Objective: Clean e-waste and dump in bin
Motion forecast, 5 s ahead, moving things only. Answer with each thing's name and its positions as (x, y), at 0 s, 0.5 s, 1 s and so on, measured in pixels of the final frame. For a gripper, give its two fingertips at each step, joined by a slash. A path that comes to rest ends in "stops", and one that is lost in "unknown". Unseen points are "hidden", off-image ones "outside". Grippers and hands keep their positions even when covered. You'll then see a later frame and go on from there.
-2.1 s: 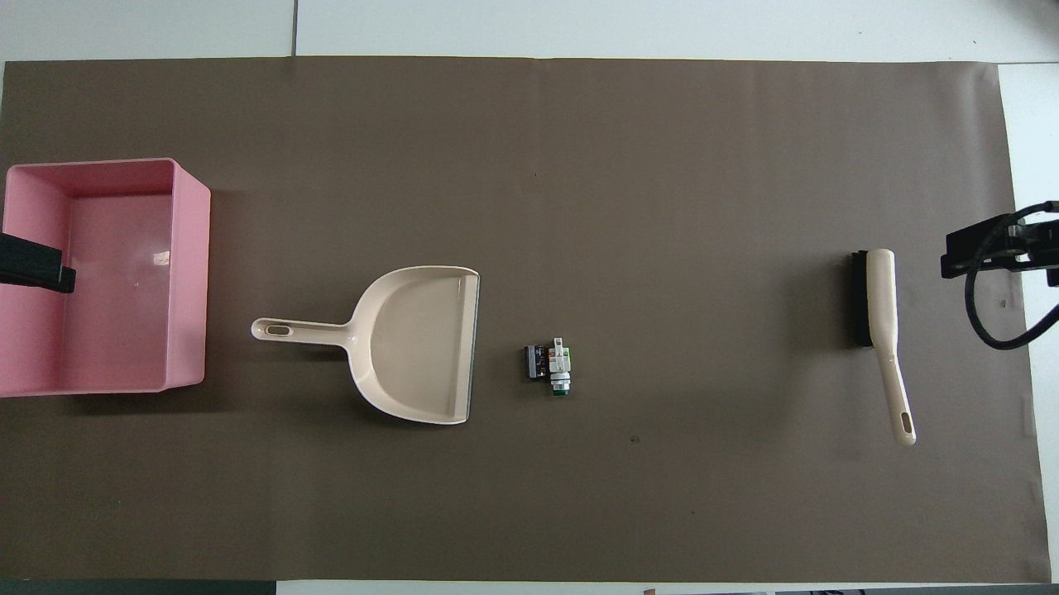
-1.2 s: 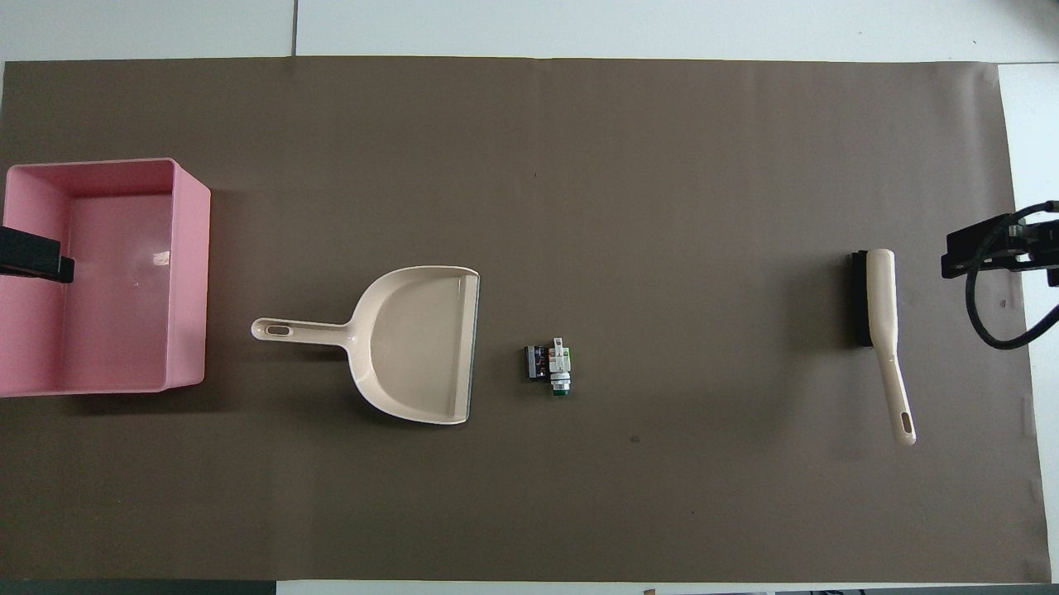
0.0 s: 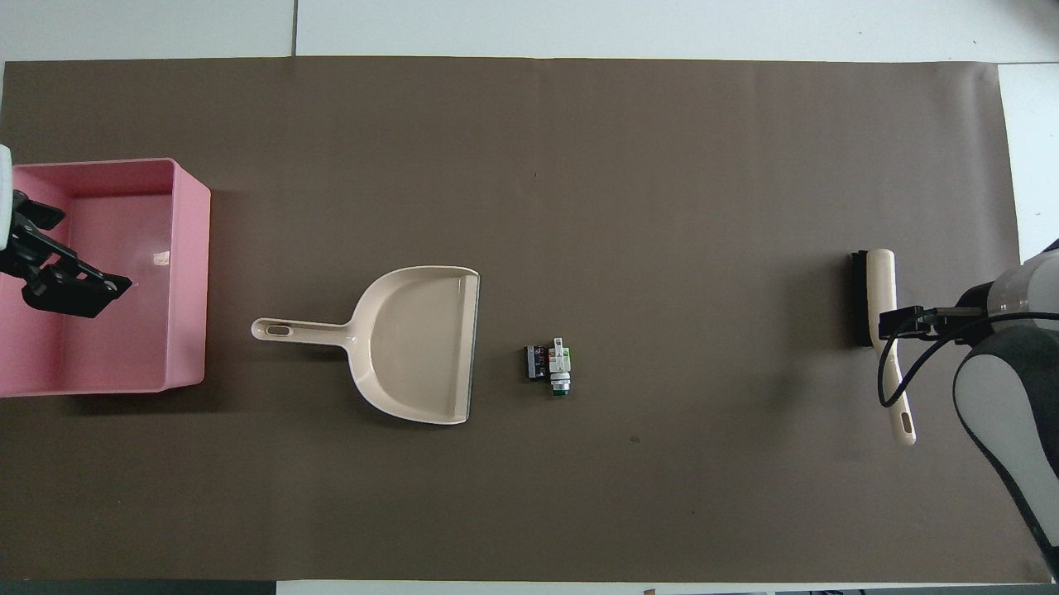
beige dustpan: (391, 342) (391, 342) (391, 342) (391, 342) (391, 342) (389, 334) (388, 321) (389, 336) (421, 361) (427, 367) (429, 366)
beige brush with black bristles: (884, 334) (884, 334) (884, 334) (883, 334) (882, 334) (811, 342) (705, 357) (625, 389) (597, 397) (567, 407) (515, 423)
green and grey push-button switch: (559, 365) (559, 365) (559, 365) (559, 365) (559, 365) (559, 365) (559, 365) (559, 365) (559, 365) (539, 376) (496, 397)
robot's left gripper: (117, 286)/(56, 221) (197, 334)/(188, 256) (276, 355)/(275, 288) (313, 364)/(313, 303) (319, 366)/(320, 309) (323, 351)/(323, 326) (320, 336)/(319, 314) (319, 349)/(319, 326) (361, 373)/(361, 351) (365, 378)/(365, 356) (367, 381)/(367, 360)
robot's right gripper: (957, 334)/(885, 330) (939, 371)/(875, 366) (927, 378)/(864, 373) (912, 380)/(869, 376) (896, 383)/(879, 383) (852, 362)/(834, 363) (721, 396)/(702, 397) (642, 438)/(624, 440) (616, 445)/(598, 448) (593, 452)/(576, 456) (517, 472)/(501, 477)

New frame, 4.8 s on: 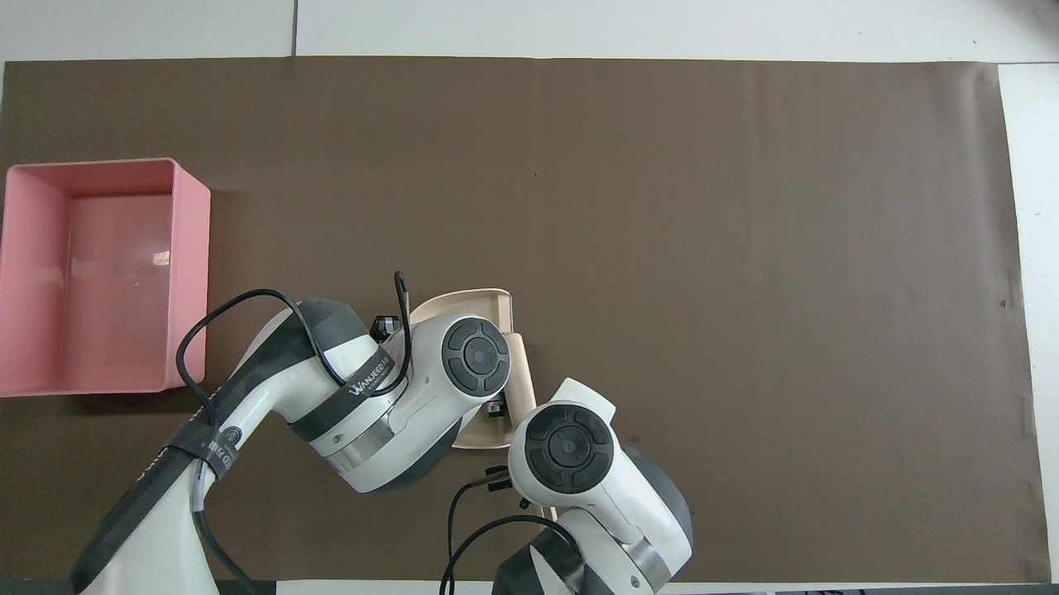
beige dustpan: (427, 369) (431, 361) (432, 351) (424, 343) (384, 331) (254, 304) (62, 284) (12, 288) (4, 290) (5, 296) (2, 266)
beige brush with black bristles: (526, 420) (496, 427) (495, 425) (650, 372) (801, 327) (874, 308) (877, 316) (883, 321) stops
small black electronic component: hidden hidden hidden hidden (374, 318) (247, 294) (65, 278) (2, 276) hidden (137, 322) hidden
green and grey push-button switch: (496, 397) hidden (450, 385) (444, 378) (403, 369) (274, 345) (86, 330) (20, 324) (2, 311) hidden (25, 312)
robot's left gripper: (367, 381)/(366, 359) (370, 371)/(369, 350) (369, 358)/(369, 337) (372, 352)/(372, 331) (319, 342)/(320, 319) (158, 312)/(159, 287) outside outside outside outside outside
robot's right gripper: (546, 468)/(530, 472) (508, 470)/(492, 475) (515, 472)/(497, 476) (629, 436)/(609, 437) (842, 379)/(822, 380) (893, 352)/(876, 354) (897, 361)/(880, 361) (900, 367)/(883, 367) (911, 367)/(873, 367) (952, 337)/(885, 338) (1014, 302)/(931, 292)

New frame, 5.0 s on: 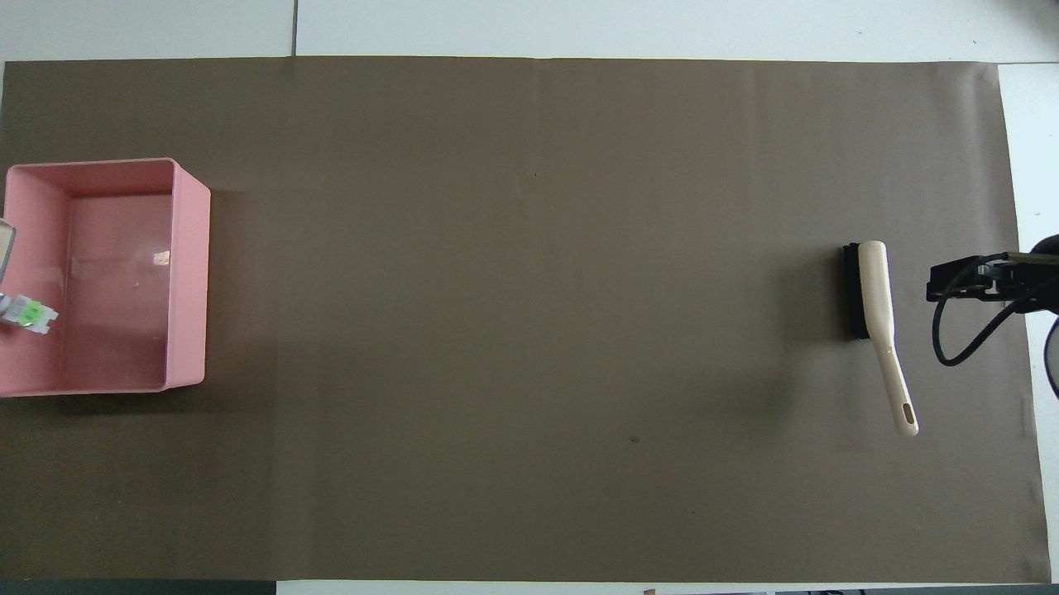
beige dustpan: (2, 264) hidden (36, 283) (233, 305) (379, 332) (398, 341) (402, 350) stops
green and grey push-button switch: (25, 312) (86, 316) hidden hidden (86, 316) (86, 316) (86, 316) (86, 316) hidden (86, 316) (86, 316)
robot's left gripper: outside outside outside (129, 296)/(134, 272) (300, 329)/(303, 306) (326, 338)/(330, 317) (329, 346)/(333, 322) (276, 381)/(248, 322) (213, 360)/(141, 350) (91, 264)/(3, 272) (44, 268)/outside
robot's right gripper: (1020, 302)/(936, 291) outside/(1012, 262) outside/(984, 260) (1052, 261)/(953, 254) (1053, 260)/(955, 253) (1049, 260)/(951, 254) (1050, 263)/(952, 256) (1051, 263)/(952, 256) (1049, 263)/(950, 257) stops

